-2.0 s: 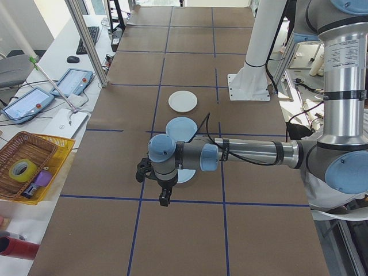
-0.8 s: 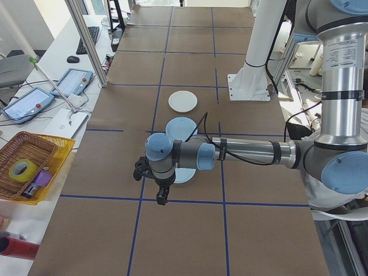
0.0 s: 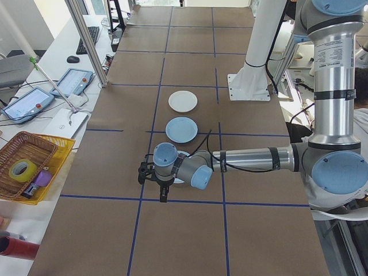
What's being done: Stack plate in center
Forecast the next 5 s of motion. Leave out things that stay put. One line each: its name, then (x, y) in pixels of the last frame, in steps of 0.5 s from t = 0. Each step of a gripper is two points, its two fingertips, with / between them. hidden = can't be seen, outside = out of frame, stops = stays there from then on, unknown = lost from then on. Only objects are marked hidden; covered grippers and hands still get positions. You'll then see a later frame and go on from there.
light blue plate: (179, 169) (179, 169) (179, 169) (179, 169) (177, 163) (172, 152) (168, 140) (170, 134) (177, 131) (182, 129) (182, 129)
black robot gripper: (163, 202)/(164, 198) (170, 197)/(171, 193) (177, 192)/(177, 187) (178, 191)/(178, 187) (177, 186)/(177, 183) (175, 177)/(175, 173) (173, 167)/(173, 164) (173, 158)/(174, 154) (176, 148)/(176, 145) (178, 138)/(179, 134) (181, 122)/(181, 119)

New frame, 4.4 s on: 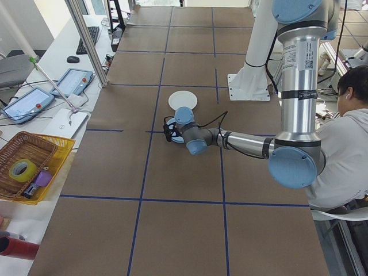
white plate: (183, 101) (183, 101) (183, 101) (183, 101) (183, 101) (183, 101) (185, 95) (188, 92) (188, 104) (186, 114) (183, 125)
black robot gripper: (178, 141)/(178, 137) (180, 125)/(181, 122) (182, 110)/(183, 106) (184, 104)/(184, 101) (184, 106)/(184, 103) (184, 108)/(185, 105) (185, 103)/(185, 100) (184, 102)/(185, 99) (182, 115)/(183, 112) (180, 126)/(181, 124) (178, 138)/(179, 135)

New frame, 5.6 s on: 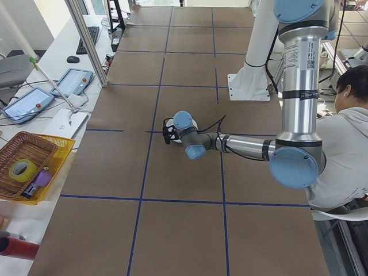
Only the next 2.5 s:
black robot gripper: (177, 143)/(177, 139) (170, 170)/(171, 166) (163, 196)/(165, 192) (158, 213)/(160, 209) (156, 212)/(158, 208) (154, 210)/(156, 206)

